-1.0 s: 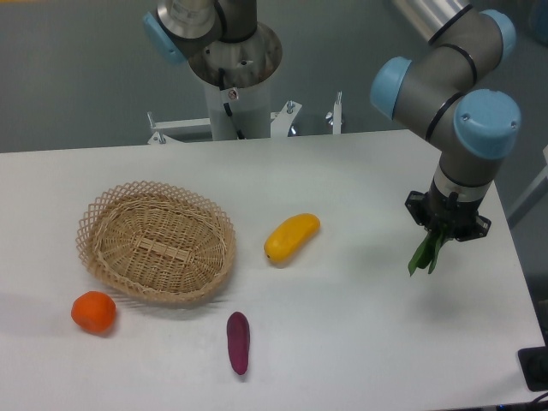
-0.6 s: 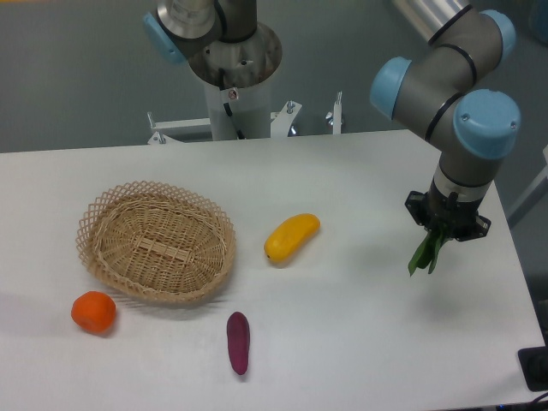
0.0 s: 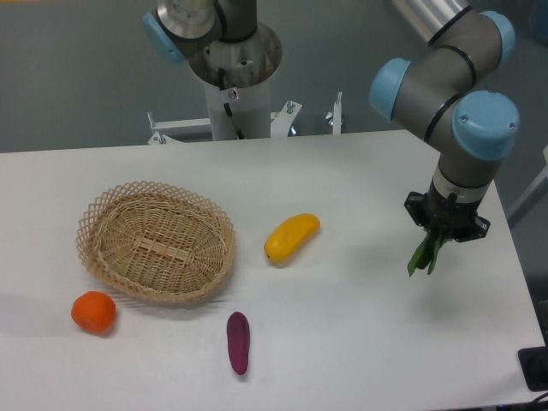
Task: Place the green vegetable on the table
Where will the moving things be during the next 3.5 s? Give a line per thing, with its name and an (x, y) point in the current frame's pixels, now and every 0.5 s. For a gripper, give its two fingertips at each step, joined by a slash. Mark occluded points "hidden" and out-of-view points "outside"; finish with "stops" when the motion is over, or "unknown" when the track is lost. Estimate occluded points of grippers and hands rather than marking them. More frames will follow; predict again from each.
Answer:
green leafy vegetable: (432, 241) (410, 229) (332, 203) (289, 199) (284, 207) (279, 215) stops
gripper: (438, 240)/(434, 238) (421, 229)/(416, 227) (339, 203)/(335, 200) (287, 204)/(281, 196) (301, 212)/(278, 179) (341, 226)/(311, 193) (412, 245)/(371, 216) (453, 250)/(408, 222)

